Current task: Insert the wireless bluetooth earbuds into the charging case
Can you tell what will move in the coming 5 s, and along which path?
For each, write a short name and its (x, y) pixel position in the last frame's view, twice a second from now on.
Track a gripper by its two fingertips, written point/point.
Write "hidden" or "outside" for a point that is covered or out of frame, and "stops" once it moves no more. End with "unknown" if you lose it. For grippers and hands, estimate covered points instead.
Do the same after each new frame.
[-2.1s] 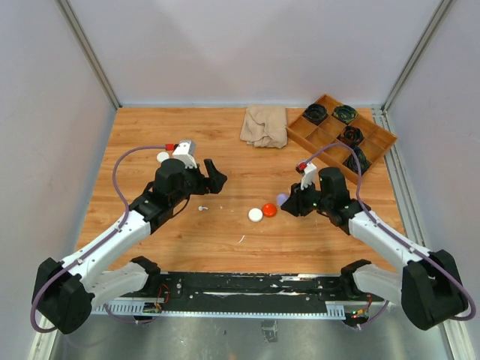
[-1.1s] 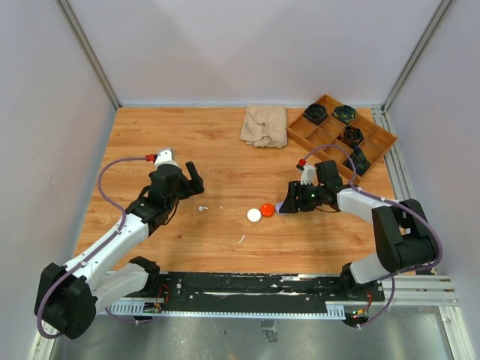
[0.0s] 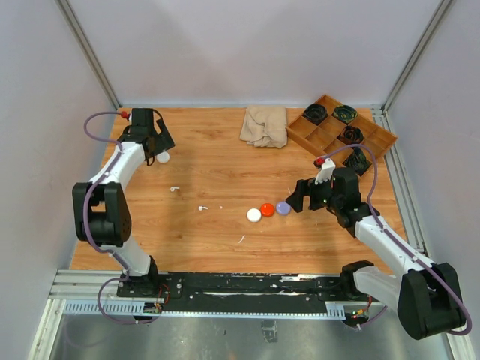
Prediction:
white charging case: (163, 157) (163, 157) (163, 157) (165, 157) (179, 157) hidden hidden hidden (257, 184) (259, 186) (259, 188)
robot's left gripper: (146, 156)/(168, 145) (149, 157)/(168, 148) (155, 159)/(168, 153) (156, 159)/(168, 154) (172, 157)/(185, 155) (202, 153)/(216, 156) (226, 156)/(238, 166) (247, 173)/(254, 188) (257, 176)/(262, 192) (261, 179)/(265, 195) (260, 178)/(266, 201)
robot's right gripper: (287, 199)/(307, 193) (290, 198)/(311, 193) (290, 199)/(312, 193) (290, 199)/(311, 193) (287, 198)/(307, 191) (283, 197)/(301, 188) (280, 190)/(294, 181) (273, 190)/(283, 179) (260, 192)/(265, 183) (257, 193)/(260, 188) (256, 195)/(258, 190)

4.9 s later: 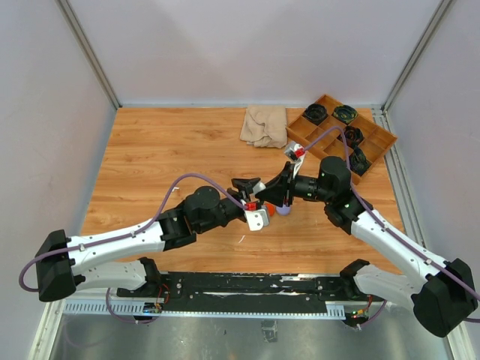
white charging case: (259, 187) (259, 189) (259, 192) (259, 192) (259, 195) (259, 201) stops
robot's left gripper: (260, 179)/(265, 199) (247, 180)/(260, 207) (235, 172)/(252, 196) (240, 174)/(255, 196) (242, 174)/(255, 194) (241, 170)/(255, 188) (244, 182)/(255, 199) (248, 187)/(254, 204) (253, 190)/(257, 205) (258, 192)/(260, 202) (260, 195)/(260, 200)
robot's right gripper: (256, 195)/(258, 190) (258, 195)/(260, 190) (259, 198)/(260, 192) (258, 199)/(259, 192) (258, 202)/(259, 195) (260, 210)/(260, 202) stops

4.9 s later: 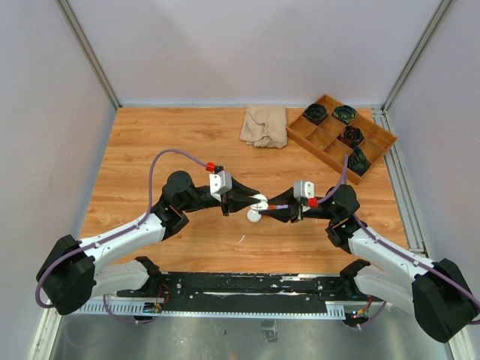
robot's left gripper: (260, 195)/(260, 200) (259, 195)/(260, 200) (259, 193)/(260, 198) (259, 193)/(260, 198) (253, 179)/(258, 199) (222, 179)/(238, 187) (210, 202)/(228, 201) (212, 204)/(231, 203) (210, 208)/(229, 206) (201, 213)/(221, 211) (198, 210)/(217, 207)

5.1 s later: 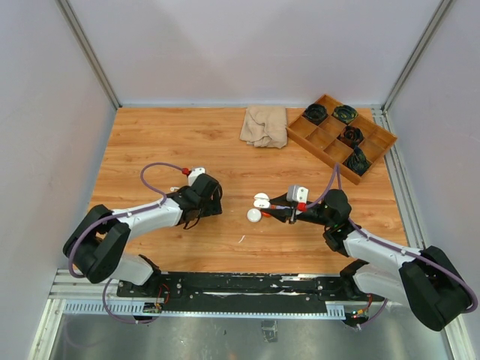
white charging case: (262, 201) (262, 201) (262, 201) (262, 201) (262, 201) (262, 201) (262, 201) (262, 201) (262, 201) (261, 197) (262, 188)
robot's left gripper: (198, 210)/(217, 207) (202, 204)/(222, 202) (204, 203)/(221, 202) (204, 197)/(218, 201) (205, 199)/(213, 204) (206, 202)/(212, 206) (206, 203)/(212, 207) (208, 206)/(211, 208) (214, 200)/(217, 201) (226, 189)/(229, 189) (238, 178)/(242, 178)
robot's right gripper: (261, 209)/(262, 202) (261, 209)/(262, 202) (261, 209)/(262, 202) (261, 209)/(262, 203) (261, 209)/(262, 203) (261, 209)/(262, 203) (261, 209)/(262, 203) (261, 209)/(262, 203) (261, 209)/(262, 202) (260, 204)/(262, 198) (259, 195)/(262, 189)

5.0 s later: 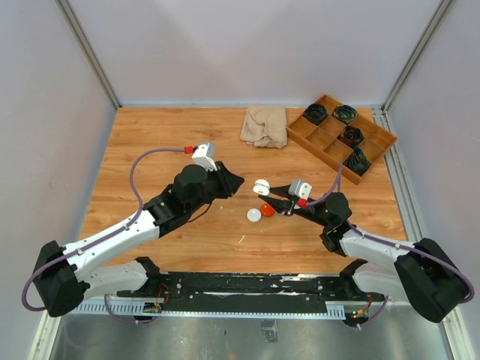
white charging case: (262, 187) (262, 184) (264, 182) (266, 183) (266, 183) (267, 184) (269, 184) (271, 187) (271, 190) stops
robot's left gripper: (239, 178)/(243, 178) (251, 174)/(254, 174) (257, 176)/(260, 176) (258, 177)/(261, 177) (259, 179)/(262, 179) (259, 180)/(265, 180) (247, 178)/(260, 178) (212, 176)/(229, 173) (176, 177)/(192, 169) (176, 177)/(192, 169) (178, 183)/(194, 175)
robot's right gripper: (259, 195)/(262, 188) (259, 191)/(262, 185) (260, 190)/(263, 184) (260, 190)/(263, 184) (261, 190)/(264, 184) (261, 191)/(265, 185) (264, 191)/(267, 185) (268, 193)/(272, 187) (268, 197)/(271, 191) stops

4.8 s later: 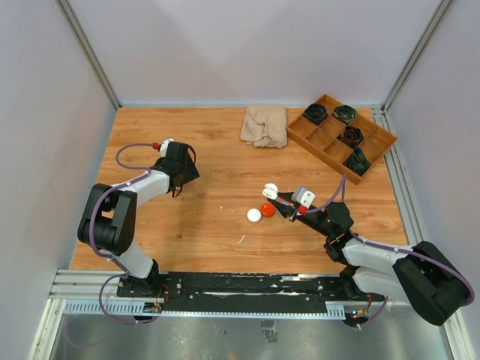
white earbud: hidden hidden (171, 192) (171, 192) (171, 192) (171, 192) (172, 192) (175, 196) (187, 197) (210, 191) (237, 189)
robot's left gripper: (178, 181)/(193, 173) (176, 187)/(192, 180) (171, 189)/(187, 182) (163, 187)/(177, 183) (166, 190)/(175, 188) (169, 190)/(176, 189) (170, 190)/(177, 189) (172, 191)/(176, 191) (185, 195)/(188, 194) (206, 184)/(210, 184) (237, 181)/(240, 181)

